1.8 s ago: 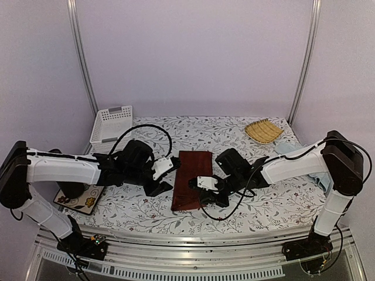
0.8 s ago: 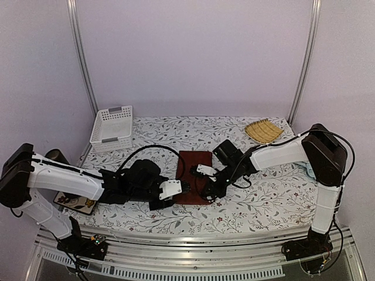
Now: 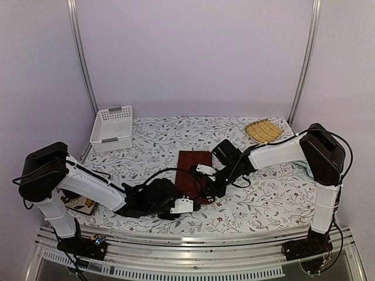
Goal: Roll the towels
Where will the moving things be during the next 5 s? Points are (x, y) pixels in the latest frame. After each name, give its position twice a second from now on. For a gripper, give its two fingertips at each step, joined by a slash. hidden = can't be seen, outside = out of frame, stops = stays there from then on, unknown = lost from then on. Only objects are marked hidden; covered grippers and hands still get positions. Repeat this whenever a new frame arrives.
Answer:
dark red towel: (193, 178) (194, 178) (194, 178) (195, 179) (195, 182) (195, 185) (195, 186) (195, 186) (194, 188) stops
robot's left gripper: (182, 196)/(182, 209) (184, 202)/(184, 203) (184, 202)/(184, 203) (187, 196)/(187, 198) (188, 202)/(188, 203) (187, 208)/(187, 209) (187, 210)/(187, 211) (188, 210)/(188, 211) (184, 203)/(184, 212) (168, 184)/(172, 197) (160, 182)/(165, 198)
robot's right gripper: (202, 195)/(203, 194) (202, 196)/(203, 194) (207, 187)/(211, 176) (224, 193)/(227, 174) (214, 205)/(212, 184) (210, 216)/(206, 196) (209, 220)/(206, 204) (205, 212)/(203, 199) (202, 210)/(202, 208) (202, 212)/(202, 209) (200, 212)/(199, 209)

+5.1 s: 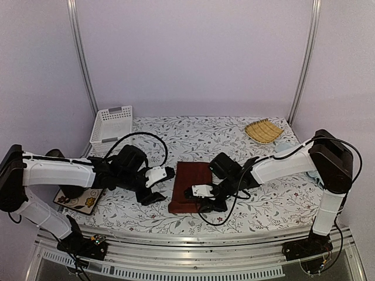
robot's left gripper: (160, 183)/(165, 199) (164, 190)/(167, 209) (169, 190)/(171, 209) (177, 203)/(176, 218) (184, 197)/(183, 212) (186, 197)/(186, 208) (190, 201)/(189, 209) stops
robot's right gripper: (199, 211)/(199, 209) (200, 204)/(199, 202) (200, 204)/(200, 202) (201, 204)/(201, 202) (201, 204)/(201, 202) (202, 204)/(202, 199) (204, 198)/(206, 191) (207, 186)/(209, 176) (209, 182)/(210, 179) (210, 197)/(210, 194) (207, 193)/(208, 190)

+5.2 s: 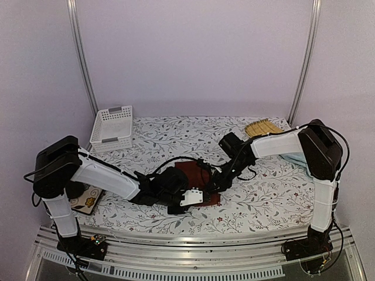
dark red towel: (196, 184) (195, 186) (192, 188) (190, 189) (190, 189) (189, 189) stops
robot's left gripper: (191, 200)/(191, 205) (189, 201)/(189, 204) (186, 206)/(186, 208) (185, 202)/(185, 204) (184, 202)/(184, 204) (183, 201)/(184, 204) (171, 190)/(175, 198) (160, 179)/(166, 191) (164, 187)/(167, 203) (174, 191)/(175, 207) (180, 189)/(181, 203)
robot's right gripper: (207, 193)/(209, 190) (217, 185)/(220, 174) (225, 194)/(226, 176) (211, 211)/(207, 192) (205, 209)/(202, 192) (200, 202)/(199, 197) (198, 201)/(198, 197) (198, 201)/(198, 197) (197, 197)/(198, 193) stops

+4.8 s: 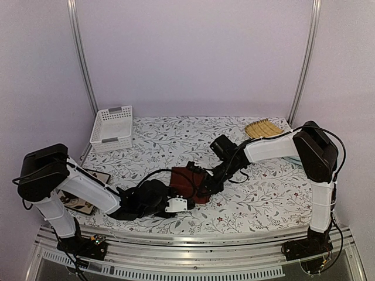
robot's left gripper: (177, 190)/(178, 205) (182, 195)/(182, 198) (183, 195)/(183, 198) (183, 198)/(183, 201) (188, 200)/(188, 203) (189, 200)/(189, 202) (189, 200)/(189, 202) (189, 198)/(189, 204) (180, 190)/(182, 208) (163, 183)/(168, 204) (170, 186)/(172, 208)
robot's right gripper: (198, 195)/(199, 192) (199, 196)/(199, 192) (204, 189)/(207, 176) (217, 183)/(224, 163) (212, 201)/(213, 174) (209, 208)/(209, 188) (207, 203)/(207, 190) (205, 199)/(205, 196) (203, 199)/(203, 197) stops

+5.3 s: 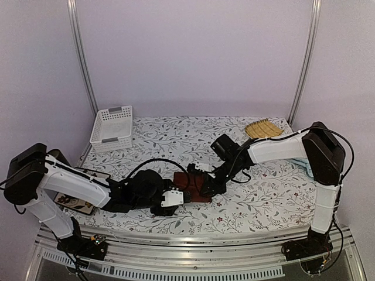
dark red towel: (192, 187) (193, 187) (194, 187) (195, 187) (197, 190) (199, 193) (199, 193) stops
robot's left gripper: (176, 186)/(177, 207) (183, 189)/(183, 205) (188, 187)/(187, 202) (190, 192)/(190, 195) (193, 195)/(193, 198) (193, 198)/(193, 201) (195, 197)/(195, 199) (196, 197)/(196, 199) (195, 194)/(195, 200) (177, 186)/(183, 201) (161, 171)/(171, 189)
robot's right gripper: (201, 195)/(201, 193) (203, 193)/(203, 191) (203, 192)/(203, 191) (203, 194)/(204, 191) (209, 188)/(213, 177) (224, 189)/(229, 171) (221, 202)/(222, 180) (209, 205)/(209, 185) (205, 198)/(205, 193) stops

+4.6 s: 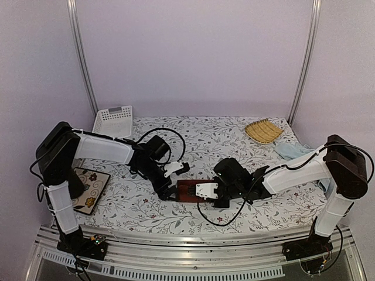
dark red towel: (198, 191) (197, 190) (195, 190) (195, 189) (196, 188) (196, 187) (197, 187) (197, 187) (196, 186) (195, 186) (196, 183)
robot's left gripper: (171, 185)/(178, 199) (162, 172)/(171, 190) (173, 178)/(177, 200) (183, 187)/(184, 206) (186, 188)/(187, 205) (187, 188)/(188, 205) (187, 185)/(188, 202) (188, 184)/(189, 201) (188, 184)/(189, 200) (183, 176)/(185, 198) (163, 146)/(174, 168)
robot's right gripper: (204, 199)/(204, 194) (202, 197)/(202, 192) (199, 193)/(199, 189) (199, 193)/(200, 189) (199, 191)/(200, 188) (205, 178)/(209, 175) (204, 177)/(207, 174) (203, 182)/(206, 181) (203, 184)/(204, 184) (203, 184)/(203, 185) (204, 181)/(204, 181)

